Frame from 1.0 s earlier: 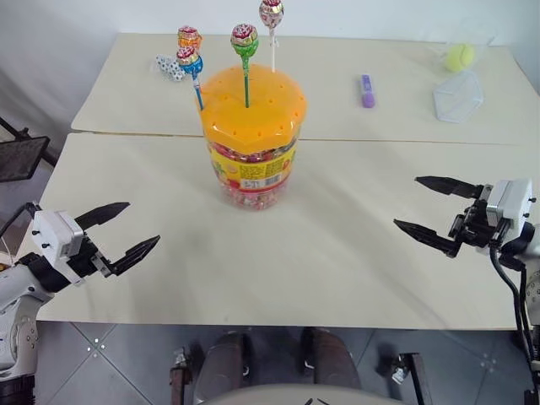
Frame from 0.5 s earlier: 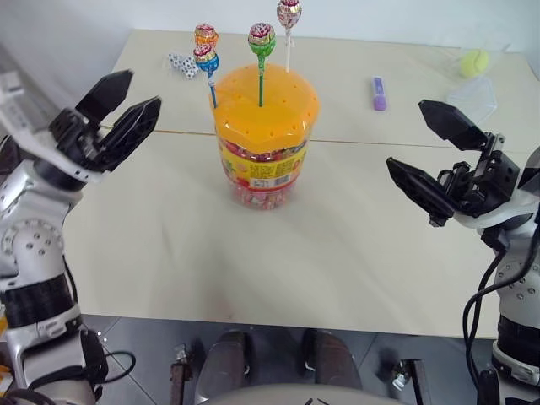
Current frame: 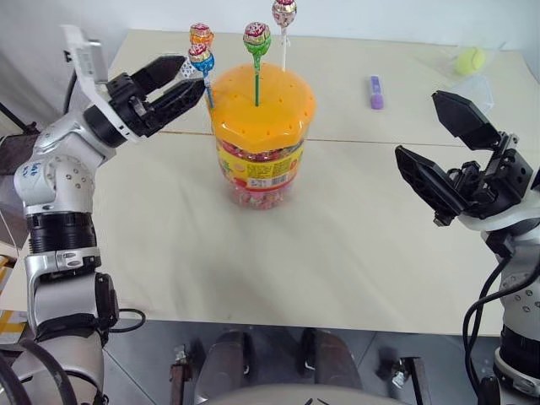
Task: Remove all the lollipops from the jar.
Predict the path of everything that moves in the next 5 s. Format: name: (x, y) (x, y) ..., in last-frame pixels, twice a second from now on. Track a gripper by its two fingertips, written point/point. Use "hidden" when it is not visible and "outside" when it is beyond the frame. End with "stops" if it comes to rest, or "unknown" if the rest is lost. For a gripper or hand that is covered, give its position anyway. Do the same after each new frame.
orange lollipop: (204, 47) (188, 36) (123, 55) (109, 232) (125, 231) (140, 231) (146, 232) (141, 236) (146, 233) (148, 233) (144, 235)
blue lollipop: (203, 70) (201, 67) (188, 65) (194, 63) (187, 59) (181, 55) (136, 73) (90, 232) (114, 242) (149, 213) (144, 217)
green lollipop: (257, 56) (254, 55) (242, 55) (249, 53) (245, 52) (241, 52) (234, 52) (228, 53) (235, 51) (230, 64) (170, 126)
pale pink lollipop: (284, 28) (284, 27) (273, 27) (281, 26) (277, 25) (274, 25) (265, 25) (257, 25) (266, 24) (271, 24) (264, 24)
left gripper: (186, 57)/(205, 81) (188, 49)/(200, 57) (110, 48)/(119, 48) (117, 227)/(121, 229) (147, 164)/(152, 166) (177, 100)/(182, 103) (152, 72)/(158, 73) (100, 234)/(107, 237) (115, 212)/(134, 228) (156, 81)/(173, 119) (134, 138)/(146, 159)
right gripper: (433, 93)/(397, 147) (424, 96)/(386, 158) (376, 122)/(357, 196) (345, 191)/(348, 249) (370, 150)/(362, 211) (396, 108)/(377, 172) (384, 111)/(368, 178) (320, 196)/(328, 255) (342, 167)/(340, 221) (419, 94)/(404, 149) (373, 130)/(368, 190)

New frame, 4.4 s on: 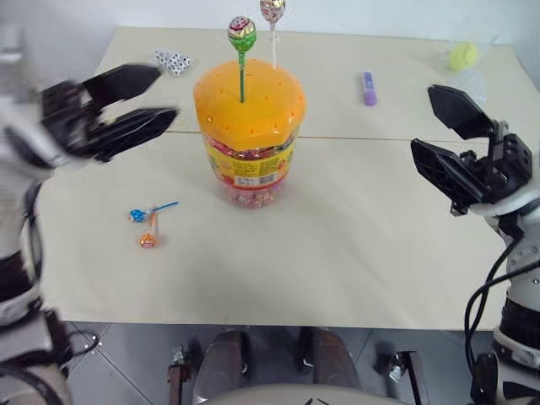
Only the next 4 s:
orange lollipop: (149, 232) (145, 235) (140, 238) (142, 236) (139, 237) (133, 241) (129, 246) (125, 250) (123, 251)
blue lollipop: (149, 213) (145, 216) (141, 220) (144, 219) (141, 220) (135, 223) stops
green lollipop: (242, 51) (182, 113) (122, 175) (104, 233) (106, 255) (102, 256) (99, 259) (96, 263) (95, 263)
pale pink lollipop: (273, 24) (265, 24) (258, 24) (262, 24) (256, 24) (274, 48) (344, 110) (413, 172) (441, 197)
left gripper: (160, 70)/(179, 111) (139, 126)/(151, 151) (117, 183)/(123, 191) (102, 233)/(113, 236) (84, 169)/(99, 186) (110, 120)/(126, 152) (144, 151)/(155, 187) (178, 183)/(185, 223) (192, 193)/(197, 235)
right gripper: (429, 87)/(412, 141) (383, 123)/(375, 182) (337, 159)/(339, 223) (314, 171)/(318, 232) (289, 91)/(275, 135) (294, 57)/(270, 84) (358, 117)/(342, 135) (422, 178)/(415, 186) (451, 199)/(443, 209)

